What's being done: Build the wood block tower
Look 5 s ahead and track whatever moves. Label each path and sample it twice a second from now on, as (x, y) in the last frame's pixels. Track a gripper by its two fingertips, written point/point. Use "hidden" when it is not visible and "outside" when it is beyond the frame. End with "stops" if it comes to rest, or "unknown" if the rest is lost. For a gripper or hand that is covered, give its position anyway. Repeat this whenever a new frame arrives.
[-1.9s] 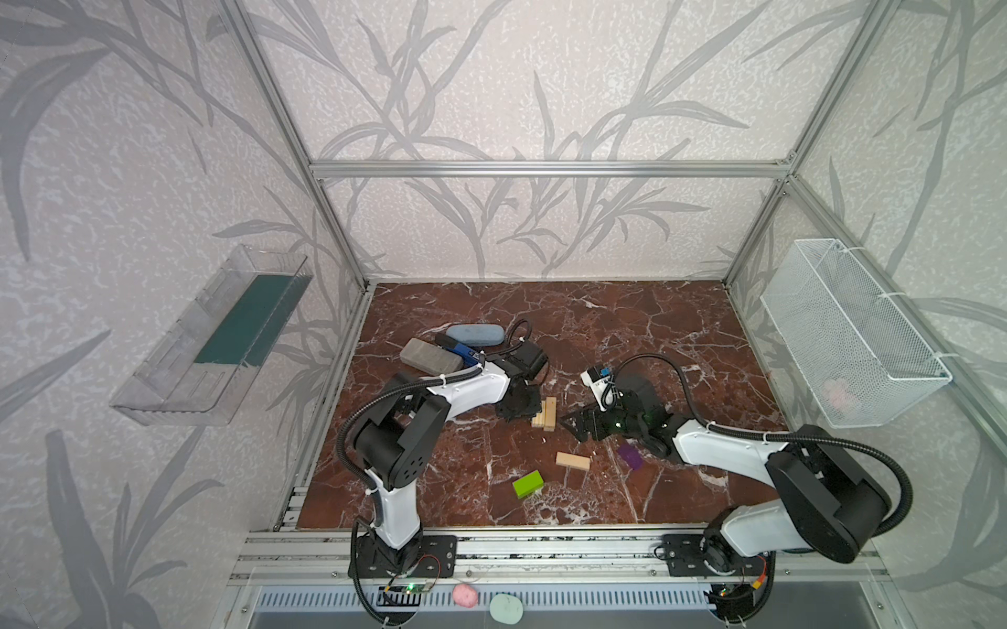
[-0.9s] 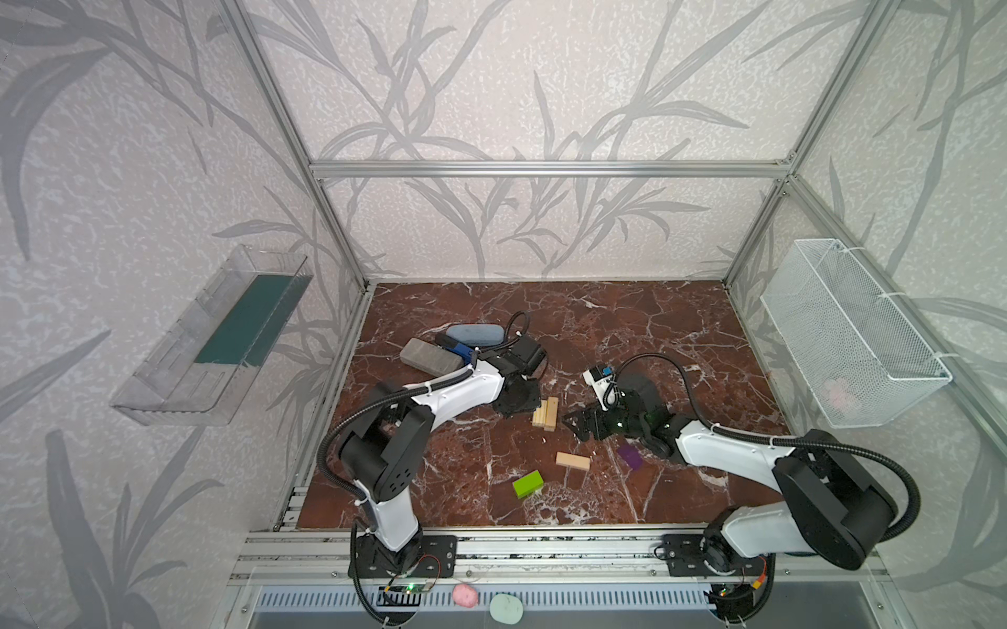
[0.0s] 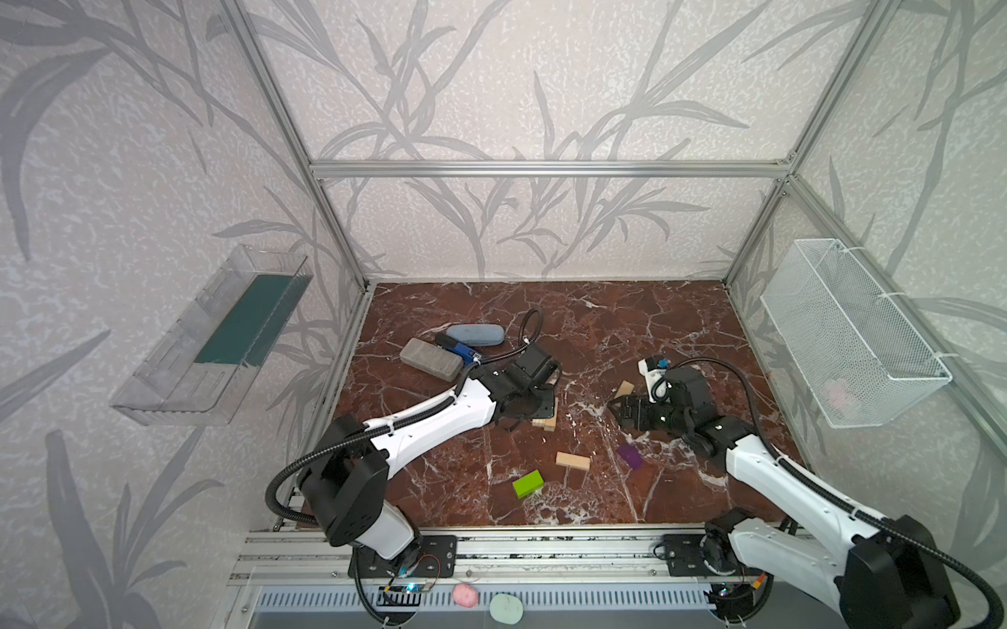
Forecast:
plain wood block: (622, 395) hidden hidden (622, 395) (620, 395) (620, 395) hidden hidden (549, 407) stops
robot's left gripper: (539, 406)/(553, 406) (552, 407)/(566, 408) (549, 403)/(567, 405) (544, 402)/(562, 404) (539, 402)/(557, 403) (536, 399)/(554, 401) (506, 400)/(524, 399) (482, 405)/(502, 402) stops
robot's right gripper: (608, 405)/(638, 404) (613, 399)/(645, 404) (611, 396)/(637, 401) (606, 391)/(626, 394) (607, 392)/(623, 391) (609, 393)/(621, 392) (578, 393)/(591, 393) (549, 395)/(562, 397) (543, 399)/(556, 401) stops

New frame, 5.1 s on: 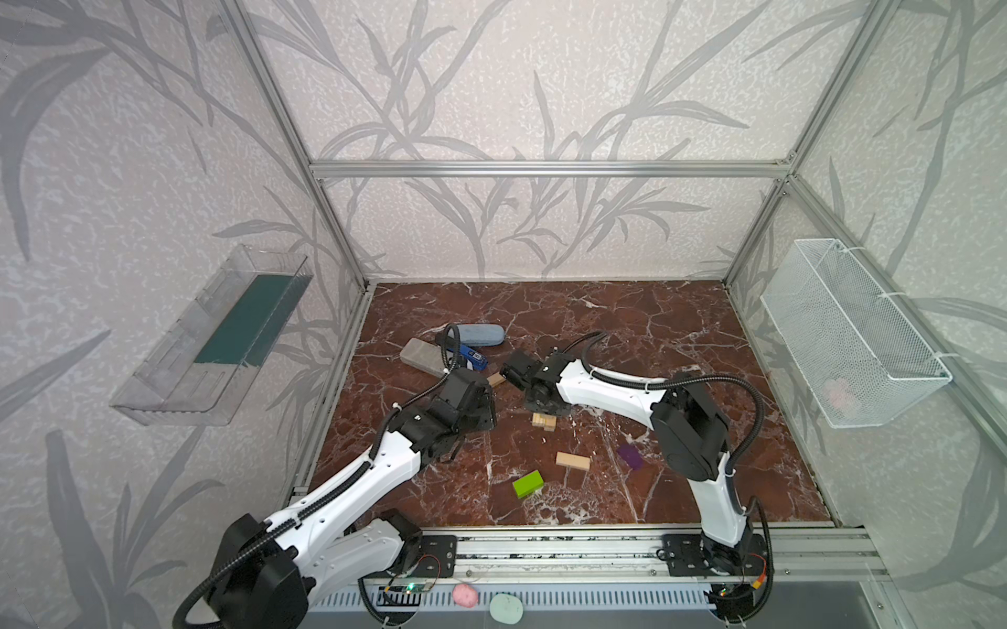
robot's left gripper: (475, 408)/(496, 404) (475, 408)/(496, 404) (474, 408)/(496, 404) (474, 408)/(495, 404) (471, 411)/(495, 408) (482, 389)/(509, 389) (491, 374)/(517, 375) (489, 375)/(514, 377) (494, 383)/(511, 384) stops
robot's right gripper: (542, 402)/(555, 404) (540, 402)/(556, 405) (540, 400)/(555, 403) (537, 399)/(556, 403) (543, 388)/(577, 389) (569, 404)/(602, 397) stops

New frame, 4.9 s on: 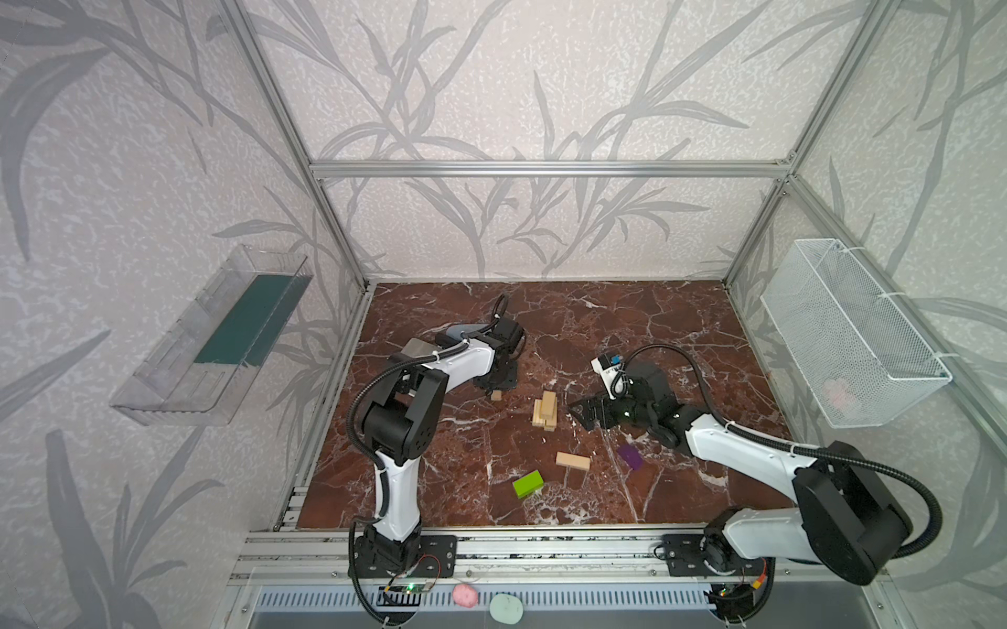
plain wood block: (499, 387) hidden hidden hidden hidden (548, 397) stops
robot's left gripper: (500, 380)/(509, 380) (502, 387)/(508, 387) (531, 403)/(537, 404) (551, 397)/(557, 398) (548, 397)/(554, 398) (546, 395)/(553, 395) (548, 393)/(554, 394) stops
robot's right gripper: (568, 407)/(595, 397) (576, 405)/(604, 397) (583, 417)/(611, 412) stops

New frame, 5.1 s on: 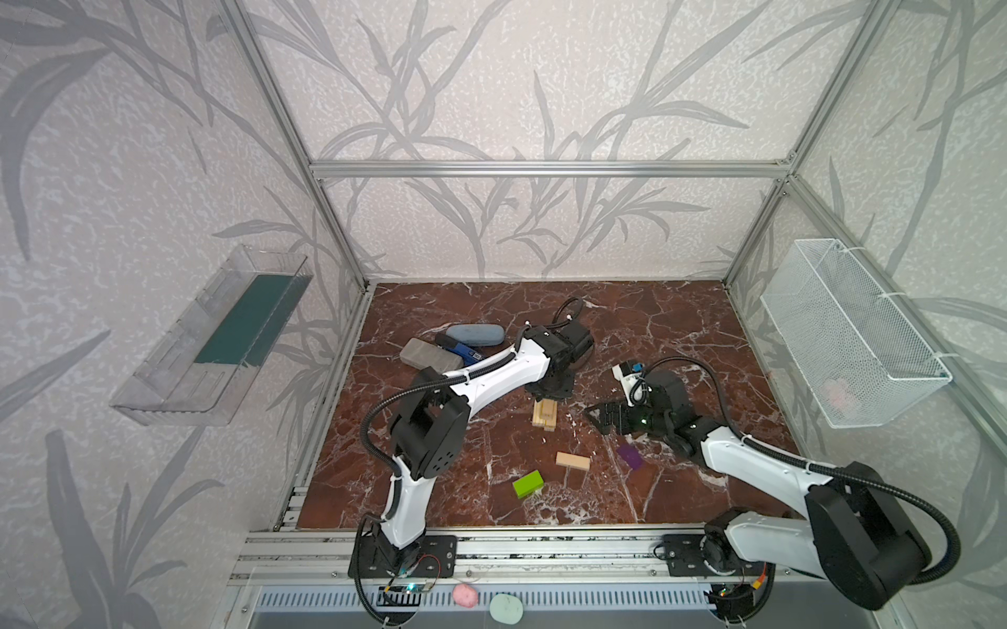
robot's left gripper: (551, 393)/(561, 395) (552, 392)/(561, 394) (551, 392)/(562, 394) (552, 391)/(562, 393) (552, 392)/(561, 394) (549, 390)/(563, 394) (526, 385)/(543, 387) (497, 396)/(516, 394) (482, 398)/(503, 396) (471, 399)/(492, 395) (468, 400)/(490, 395)
robot's right gripper: (585, 412)/(613, 406) (586, 411)/(613, 405) (586, 411)/(614, 405) (587, 410)/(614, 405) (587, 411)/(615, 406) (588, 411)/(615, 405) (580, 433)/(607, 422) (563, 458)/(584, 443) (566, 479)/(582, 463) (566, 467)/(580, 457) (572, 466)/(582, 458)

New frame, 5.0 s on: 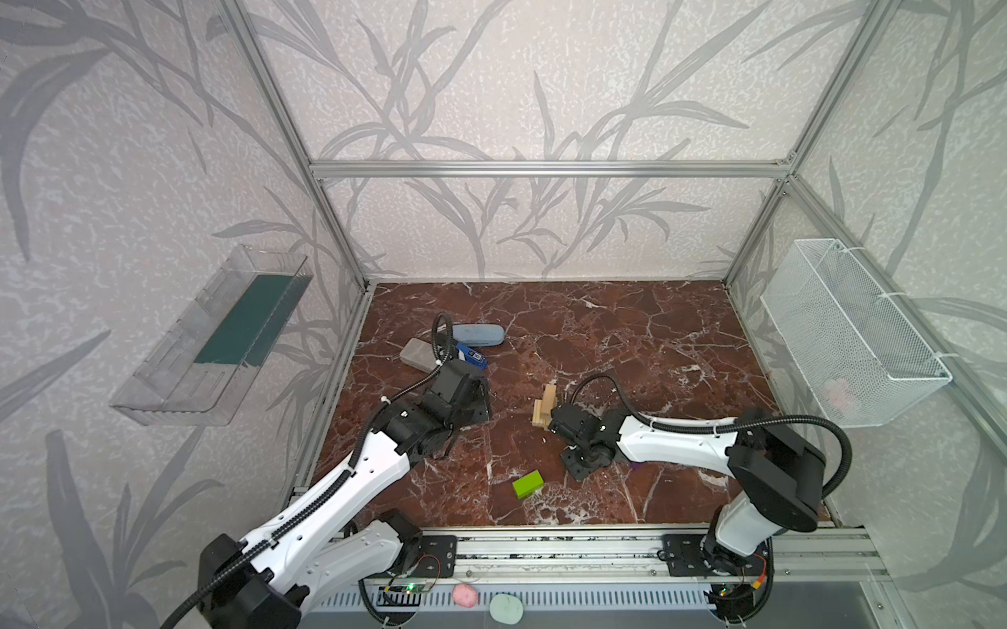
robot's right gripper: (572, 466)/(582, 458) (577, 439)/(589, 435) (564, 401)/(576, 401) (547, 395)/(558, 397) stops

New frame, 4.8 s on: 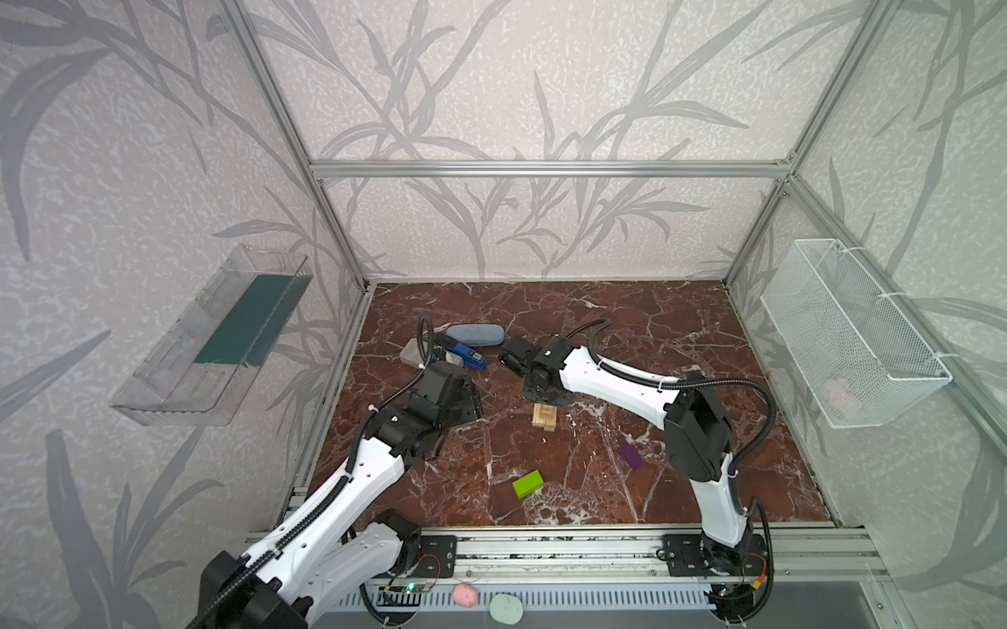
robot's left gripper: (454, 399)/(480, 393) (453, 400)/(480, 393) (456, 410)/(485, 405) (497, 443)/(526, 451) (516, 464)/(546, 479) (522, 481)/(544, 494) (531, 479)/(550, 489) (536, 487)/(551, 495) (536, 490)/(545, 494) (537, 445)/(548, 447) (546, 400)/(556, 401)
robot's right gripper: (542, 392)/(556, 395) (541, 392)/(557, 395) (541, 387)/(575, 390) (566, 419)/(601, 410) (575, 434)/(605, 419) (582, 431)/(611, 417) (583, 428)/(612, 414) (584, 428)/(613, 415) (585, 427)/(614, 414) (587, 410)/(618, 403) (592, 410)/(622, 404)

